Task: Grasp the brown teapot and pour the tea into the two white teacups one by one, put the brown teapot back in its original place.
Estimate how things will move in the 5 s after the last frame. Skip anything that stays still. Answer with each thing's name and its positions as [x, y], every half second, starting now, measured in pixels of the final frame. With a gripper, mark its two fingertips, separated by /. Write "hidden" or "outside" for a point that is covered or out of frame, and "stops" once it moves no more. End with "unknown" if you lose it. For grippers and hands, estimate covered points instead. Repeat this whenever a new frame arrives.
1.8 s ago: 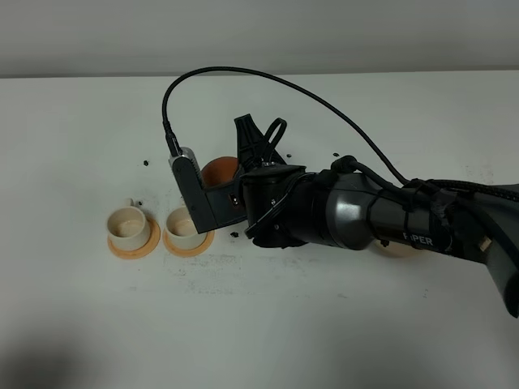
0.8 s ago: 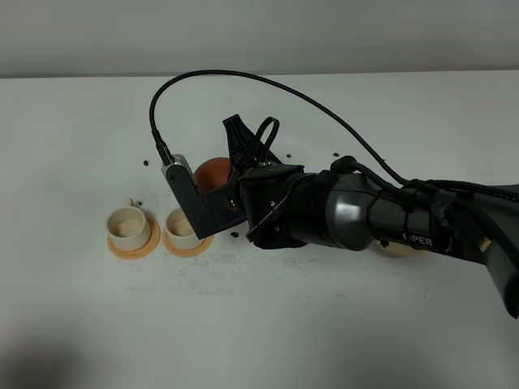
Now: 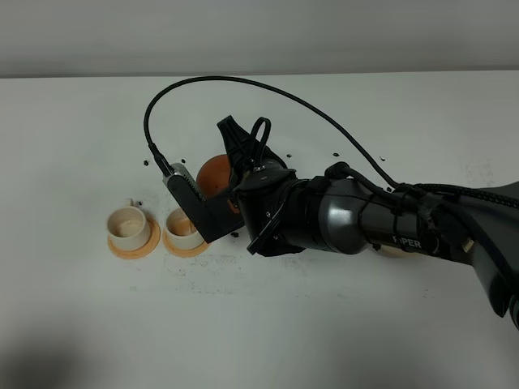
brown teapot: [225, 184] [228, 182] [219, 183] [215, 180] [212, 177] [212, 175] [212, 175] [212, 175] [214, 177] [226, 177] [227, 187]
black robot gripper: [255, 182]/[250, 173] [257, 180]/[252, 170] [248, 179]/[242, 170] [244, 175]/[238, 166] [241, 171]/[235, 162] [241, 169]/[234, 160] [241, 169]/[234, 160] [241, 169]/[234, 160] [243, 171]/[237, 162] [256, 176]/[252, 167] [259, 194]/[259, 185]

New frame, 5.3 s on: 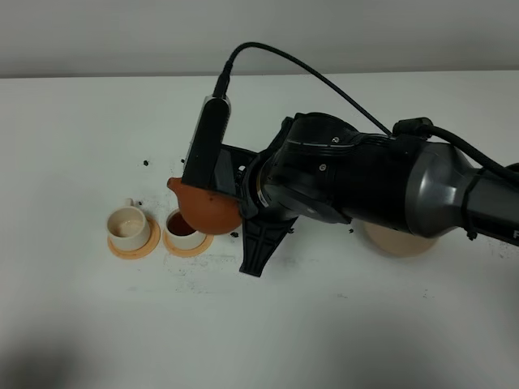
brown teapot: [212, 203] [221, 244] [223, 240] [210, 222] [167, 179] [155, 168] [137, 171] [138, 167] [143, 168] [143, 167] [146, 175]
black robot gripper: [246, 219]/[249, 209] [255, 264]/[260, 255] [258, 259]/[263, 250] [245, 239]/[249, 230] [203, 189]/[204, 179] [190, 172]/[188, 163] [171, 170]/[167, 161] [172, 165]/[167, 155] [175, 164]/[170, 154] [174, 161]/[168, 153] [176, 167]/[169, 159]

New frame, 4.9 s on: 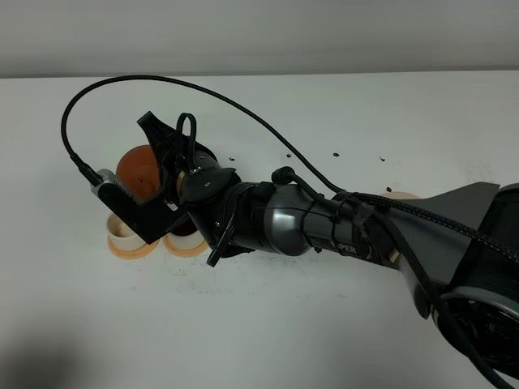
black robot gripper: [177, 168]/[170, 160] [174, 164]/[167, 156] [171, 161]/[164, 153] [170, 158]/[162, 151] [172, 159]/[164, 151] [174, 158]/[166, 151] [174, 158]/[165, 151] [172, 158]/[163, 151] [173, 156]/[164, 149] stops

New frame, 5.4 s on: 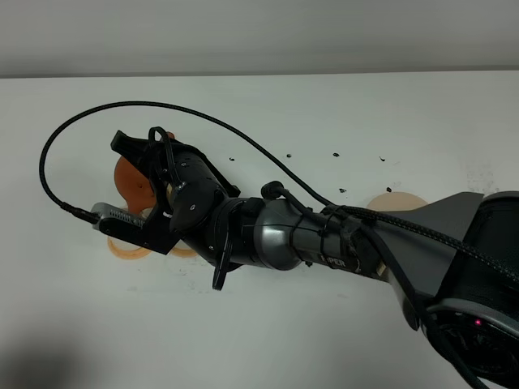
brown teapot: [145, 178] [144, 180] [139, 176] [136, 176] [133, 178] [131, 181] [140, 176] [120, 219] [100, 263] [99, 290] [171, 252]
black robot gripper: [172, 152]/[163, 146] [169, 154]/[160, 148] [164, 148]/[155, 142] [162, 149]/[153, 142] [160, 153]/[151, 147] [158, 159]/[149, 152] [169, 162]/[161, 155] [150, 218]/[147, 210] [131, 274]/[133, 265] [129, 312]/[136, 303] [197, 278]/[204, 271]

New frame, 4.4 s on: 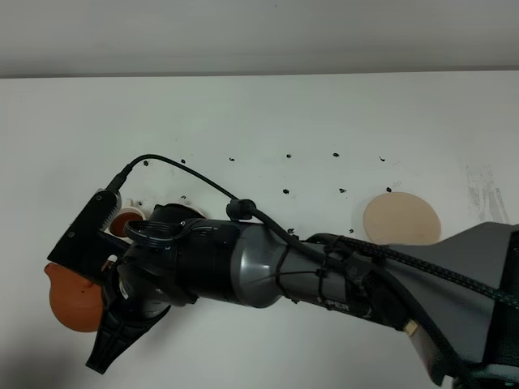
brown teapot: [84, 297] [157, 260] [229, 222] [316, 202] [398, 206] [403, 216] stops
black robot gripper: [116, 318]/[122, 310] [183, 285]/[191, 277] [250, 251]/[259, 245] [332, 235]/[341, 230] [409, 242]/[419, 239] [411, 250]/[421, 248] [407, 253]/[429, 249] [433, 195]/[451, 183] outside outside outside

